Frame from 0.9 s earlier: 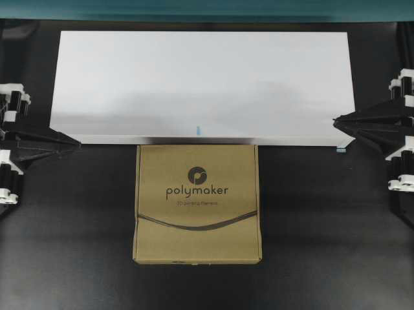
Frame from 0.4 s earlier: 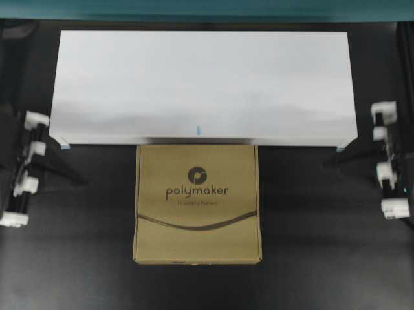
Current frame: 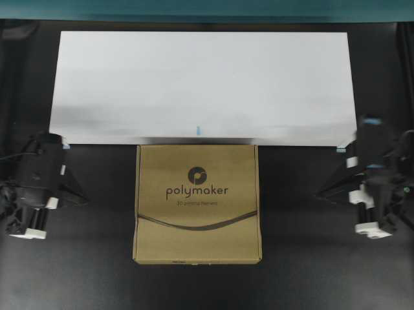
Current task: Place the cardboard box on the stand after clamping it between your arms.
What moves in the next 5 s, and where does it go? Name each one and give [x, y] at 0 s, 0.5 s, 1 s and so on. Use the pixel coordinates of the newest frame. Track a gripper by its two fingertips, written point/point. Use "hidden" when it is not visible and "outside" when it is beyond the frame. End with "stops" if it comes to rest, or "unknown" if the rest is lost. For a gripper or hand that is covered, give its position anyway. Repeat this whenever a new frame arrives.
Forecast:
brown cardboard box: [197, 204] [197, 204] [197, 204] [196, 203] [195, 202] [195, 173] [198, 138] [201, 102] [201, 86] [198, 78] [195, 78]
left gripper: [89, 200]/[87, 203] [115, 201]/[113, 218] [138, 188]/[135, 222] [141, 182]/[137, 221] [144, 177]/[139, 220] [140, 145]/[134, 191] [140, 104]/[135, 148] [146, 63]/[141, 104] [146, 50]/[142, 90] [142, 44]/[139, 82] [129, 51]/[130, 88]
right gripper: [316, 194]/[316, 197] [291, 197]/[293, 222] [260, 181]/[264, 218] [255, 179]/[258, 219] [250, 177]/[252, 219] [255, 146]/[258, 190] [260, 110]/[262, 155] [261, 75]/[264, 118] [259, 59]/[262, 100] [257, 50]/[260, 88] [261, 50]/[262, 87]

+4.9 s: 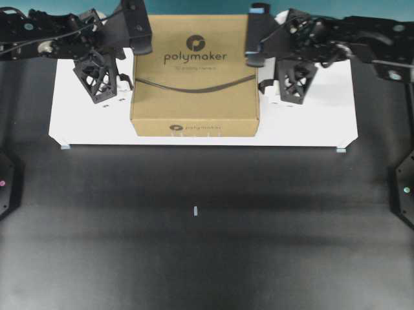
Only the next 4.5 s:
left gripper: [133, 50]/[133, 88] [109, 52]/[117, 90] [83, 86]/[86, 126] [59, 100]/[61, 142] [47, 100]/[48, 143] [47, 100]/[48, 143] [47, 101]/[48, 143] [47, 103]/[48, 145] stops
right gripper: [256, 50]/[259, 87] [289, 52]/[278, 88] [309, 81]/[302, 121] [335, 99]/[334, 144] [356, 106]/[358, 152] [360, 108]/[361, 153] [363, 111]/[364, 154] stops

